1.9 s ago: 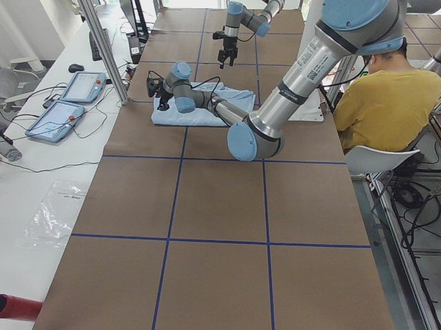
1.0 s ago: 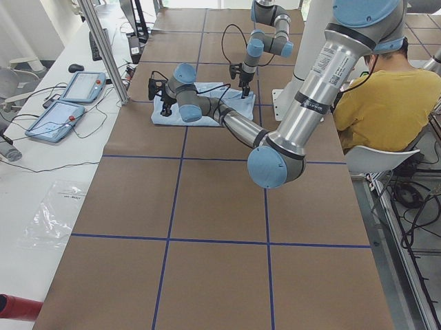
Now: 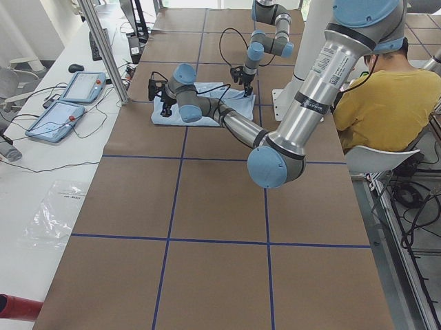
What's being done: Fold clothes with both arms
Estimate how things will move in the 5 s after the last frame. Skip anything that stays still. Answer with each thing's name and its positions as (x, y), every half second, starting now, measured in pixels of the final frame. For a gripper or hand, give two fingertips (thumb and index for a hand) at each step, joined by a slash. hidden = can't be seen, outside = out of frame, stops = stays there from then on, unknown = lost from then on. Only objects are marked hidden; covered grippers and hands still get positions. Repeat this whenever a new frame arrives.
robot's right gripper: (245, 97)/(240, 85) (244, 89)/(239, 78) (244, 82)/(240, 71) (245, 82)/(242, 71) (238, 90)/(235, 79) (235, 92)/(232, 81) (231, 87)/(228, 76) (233, 74)/(229, 63) (234, 75)/(232, 65) (238, 83)/(245, 76) (237, 93)/(249, 91)

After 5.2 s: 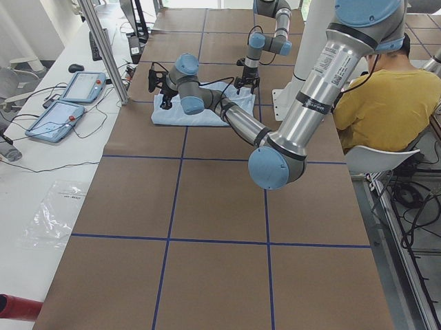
robot's left gripper: (162, 107)/(162, 94) (163, 106)/(163, 94) (163, 106)/(164, 94) (164, 106)/(164, 93) (164, 106)/(164, 93) (194, 104)/(191, 92) (235, 114)/(228, 100) (251, 118)/(243, 105) (252, 119)/(245, 107) (255, 120)/(248, 111) (254, 120)/(249, 112)
robot's right gripper: (238, 95)/(251, 94) (243, 97)/(255, 95) (246, 97)/(258, 96) (250, 98)/(254, 97) (252, 95)/(252, 95) (252, 90)/(252, 90) stops

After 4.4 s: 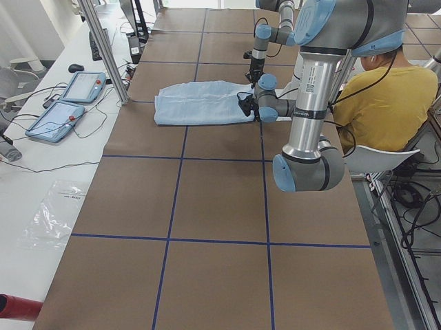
light blue shirt: (205, 104) (205, 104) (205, 104) (204, 102) (199, 103) (193, 104) (188, 104) (185, 103) stops
robot's left gripper: (254, 120)/(248, 110) (254, 120)/(249, 112) (253, 118)/(251, 115) (255, 102)/(255, 101) (237, 89)/(237, 89) (213, 88)/(213, 88) (183, 98)/(183, 98) (166, 107)/(166, 107) (159, 114)/(159, 113) (154, 120)/(151, 108) (147, 133)/(150, 117)
robot's right gripper: (253, 89)/(253, 89) (253, 89)/(253, 89) (253, 89)/(253, 89) (251, 86)/(251, 86) (238, 73)/(238, 73) (216, 68)/(216, 68) (188, 74)/(188, 74) (172, 81)/(172, 81) (168, 85)/(170, 85) (157, 78)/(168, 75) (164, 57)/(173, 52)

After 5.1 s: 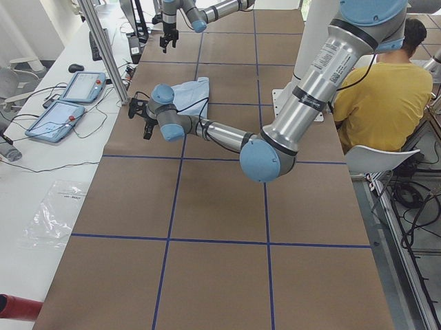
robot's left gripper: (145, 137)/(149, 121) (134, 171)/(146, 154) (143, 197)/(158, 179) (161, 197)/(175, 178) (162, 194)/(177, 176) (161, 185)/(177, 168) (167, 183)/(183, 165) (170, 180)/(186, 163) (170, 178)/(186, 161) stops
robot's right gripper: (166, 53)/(174, 48) (180, 20)/(185, 15) (202, 5)/outside (208, 7)/(209, 1) (208, 9)/(209, 4) stops

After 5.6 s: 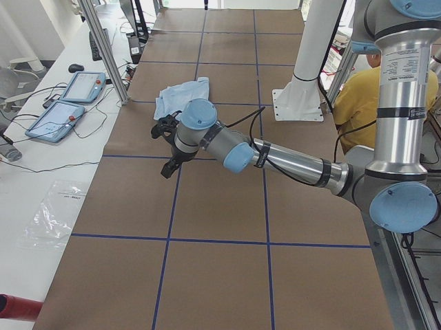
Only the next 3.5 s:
light blue shirt: (183, 103) (183, 103) (183, 103) (183, 103) (187, 105) (209, 120) (232, 135) (245, 144)
reacher stick with green handle: hidden hidden hidden hidden (294, 61) (287, 65) (281, 68) (277, 70)
human hand on the left: outside outside outside outside (360, 106)/(354, 101) (360, 112)/(353, 109) (359, 119)/(351, 117) (358, 123)/(351, 122)
human hand on the right: outside outside outside outside (350, 82)/(356, 75) (343, 74)/(347, 66) (336, 66)/(338, 57) (331, 61)/(333, 52)
robot's left gripper: (168, 175)/(185, 158) (168, 175)/(185, 158) (168, 175)/(185, 158) (168, 177)/(184, 160) (169, 183)/(185, 165) (171, 188)/(186, 169) stops

